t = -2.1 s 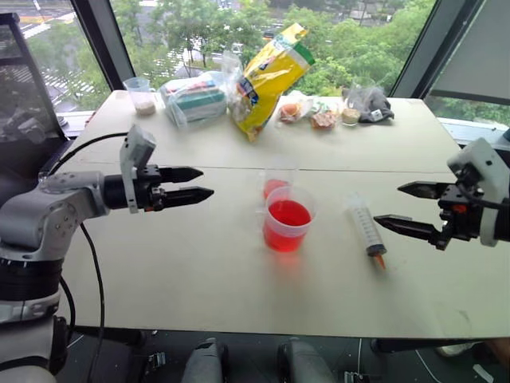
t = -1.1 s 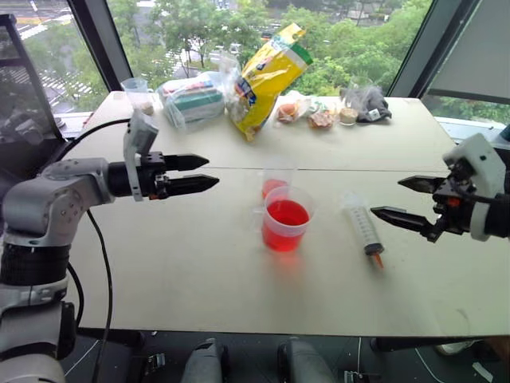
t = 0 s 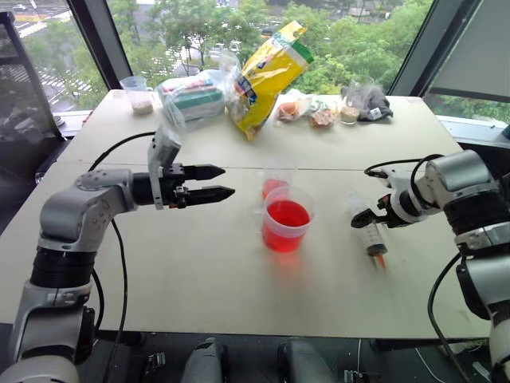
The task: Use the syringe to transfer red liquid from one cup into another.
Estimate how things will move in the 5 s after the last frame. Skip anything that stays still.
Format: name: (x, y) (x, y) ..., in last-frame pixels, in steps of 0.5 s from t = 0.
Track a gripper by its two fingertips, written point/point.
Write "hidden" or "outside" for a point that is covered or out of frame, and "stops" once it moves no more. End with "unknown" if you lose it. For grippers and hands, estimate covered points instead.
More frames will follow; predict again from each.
clear plastic syringe: (365, 227) (367, 214) (363, 172) (322, 122) (297, 182) stops
left gripper: (226, 171)/(235, 191) (229, 173)/(239, 192) (233, 171)/(241, 190) (241, 162)/(249, 182) (259, 153)/(265, 175) (288, 152)/(294, 176) (303, 159)/(307, 171) (308, 159)/(311, 163) (309, 156)/(312, 160) (311, 151)/(313, 155) (312, 148)/(314, 151)
right gripper: (351, 225)/(373, 215) (348, 211)/(367, 203) (342, 171)/(361, 163) (299, 124)/(326, 113) (280, 181)/(303, 171) (277, 186)/(301, 175) (277, 188)/(301, 177) (277, 189)/(301, 180) stops

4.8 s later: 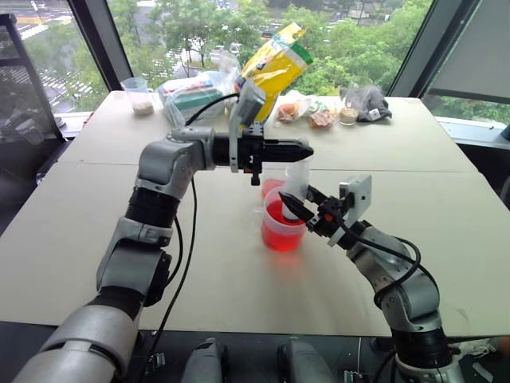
clear plastic syringe: (296, 186) (296, 185) (296, 183) (295, 181) (294, 167) (304, 96) (293, 114) (290, 120) (286, 125) (285, 129) (287, 133)
left gripper: (312, 149)/(314, 152) (312, 146)/(314, 149) (311, 144)/(313, 147) (308, 139)/(314, 163) (269, 142)/(278, 167) (231, 128)/(246, 148) (226, 111)/(245, 132) (256, 99)/(274, 123) (286, 87)/(302, 113) (299, 87)/(307, 100) (301, 96)/(303, 99)
right gripper: (278, 191)/(301, 183) (278, 191)/(301, 182) (278, 190)/(301, 181) (277, 189)/(300, 179) (273, 176)/(299, 166) (283, 109)/(311, 95) (277, 121)/(298, 115) (273, 127)/(295, 119) (270, 132)/(291, 124) (269, 135)/(290, 126) (270, 138)/(291, 128)

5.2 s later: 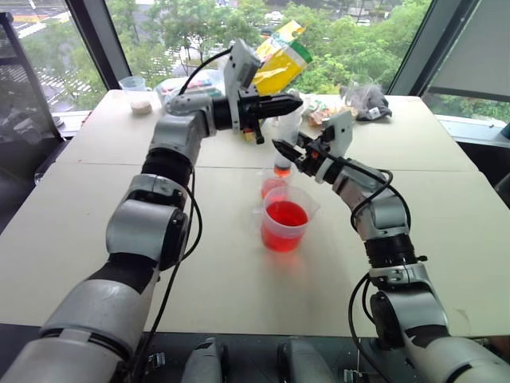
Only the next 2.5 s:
clear plastic syringe: (288, 136) (287, 140) (282, 134) (283, 123) (310, 93) (339, 99)
left gripper: (301, 100)/(304, 103) (300, 106)/(302, 109) (277, 103)/(285, 115) (250, 107)/(264, 129) (235, 144)/(245, 170) (232, 162)/(240, 189)
right gripper: (272, 140)/(292, 130) (272, 140)/(293, 131) (266, 135)/(289, 126) (266, 124)/(291, 116) (291, 94)/(317, 87) (318, 103)/(343, 96)

